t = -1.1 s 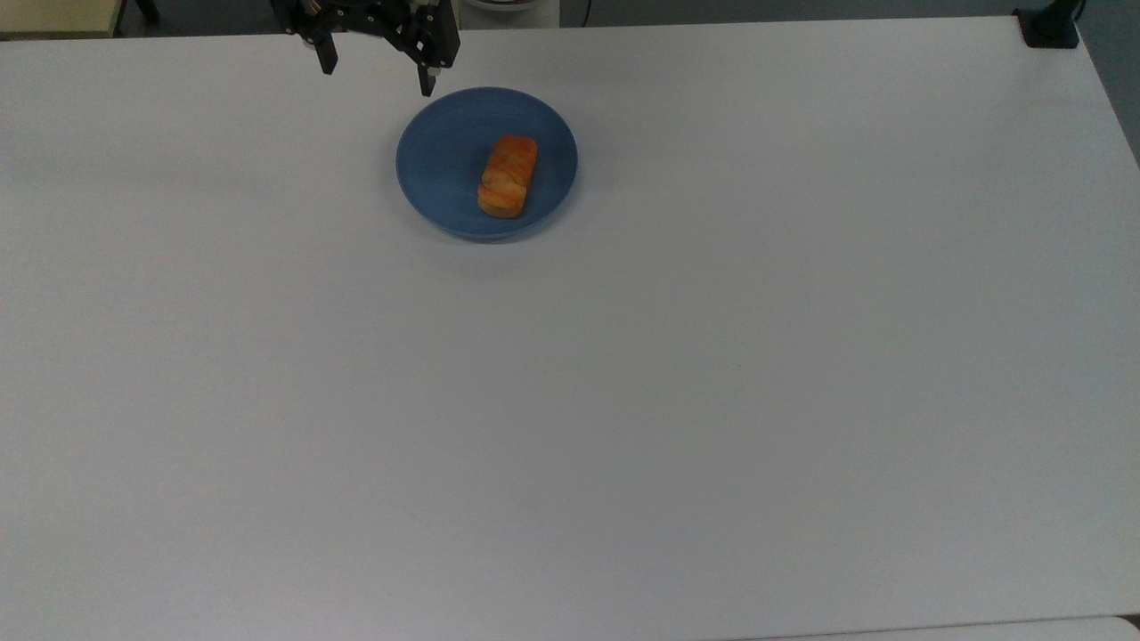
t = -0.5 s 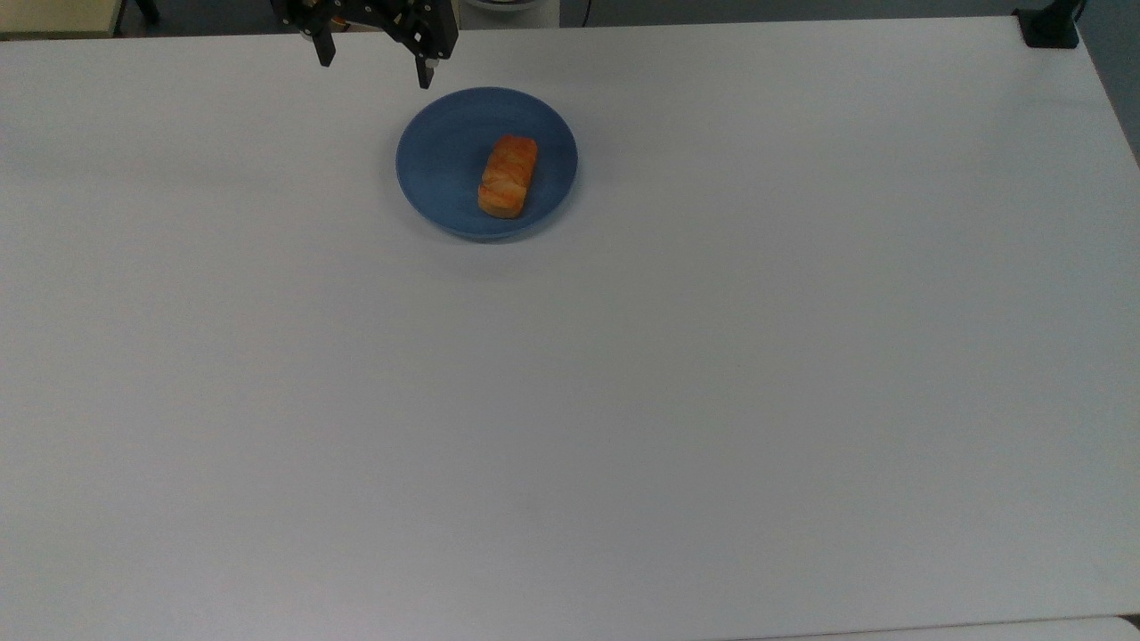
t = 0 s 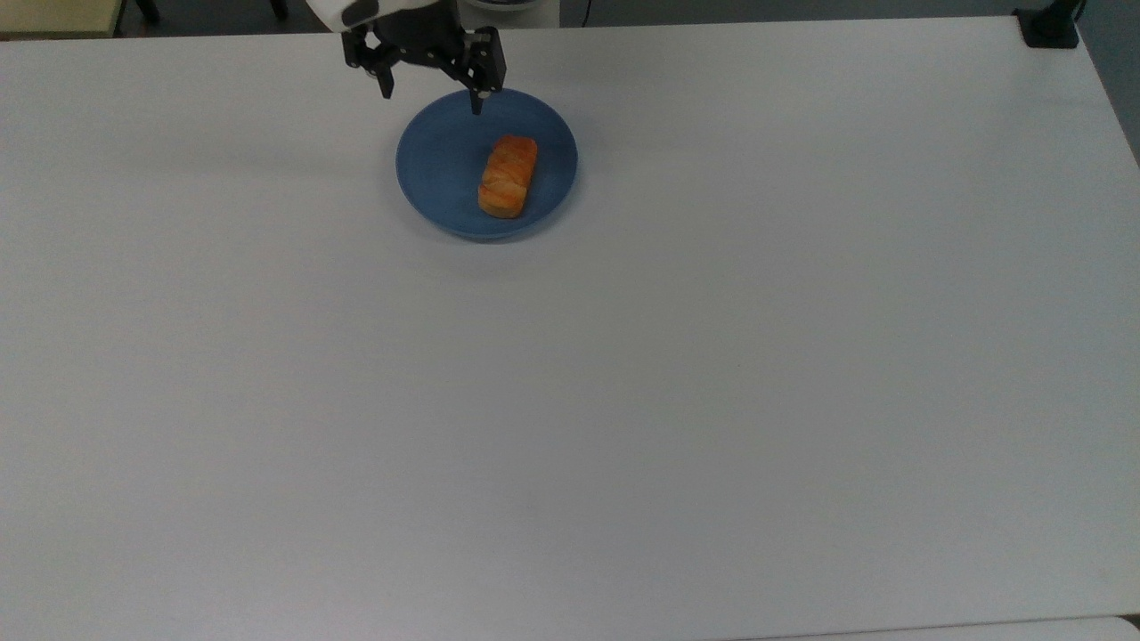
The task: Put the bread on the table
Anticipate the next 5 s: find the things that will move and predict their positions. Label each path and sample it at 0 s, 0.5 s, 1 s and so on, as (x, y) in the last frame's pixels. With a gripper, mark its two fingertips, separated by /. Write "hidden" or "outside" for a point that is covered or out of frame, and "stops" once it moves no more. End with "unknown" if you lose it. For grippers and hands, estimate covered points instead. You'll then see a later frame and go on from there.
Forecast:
orange-brown bread roll: (508, 176) (508, 176) (508, 176) (508, 176) (508, 175) (495, 155) (470, 156) (462, 211) (465, 285) (483, 328) (497, 364)
gripper: (391, 94)/(471, 107) (446, 123)/(518, 139) (465, 148)/(533, 166) (480, 166)/(536, 181) (505, 176)/(516, 179) (495, 155)/(505, 157) (462, 157)/(473, 158) (456, 213)/(468, 215) (463, 286)/(475, 287) (479, 325)/(493, 327) (493, 362)/(508, 363)

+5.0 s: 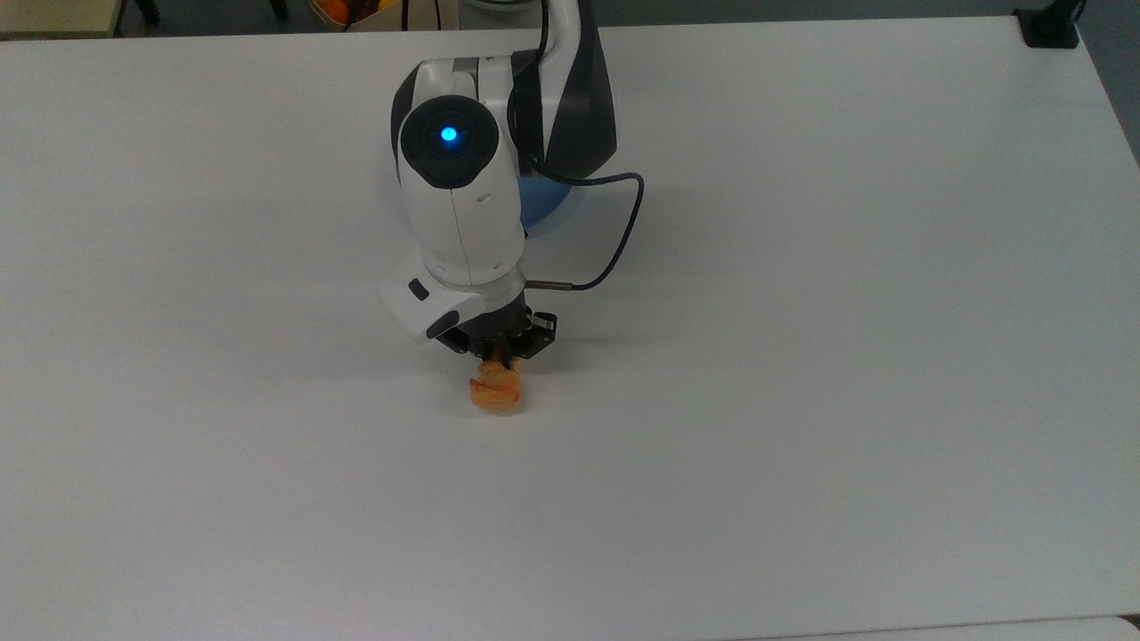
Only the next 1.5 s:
gripper: (492, 360)/(507, 361) (493, 367)/(525, 369) (457, 365)/(535, 371) (437, 292)/(522, 300)

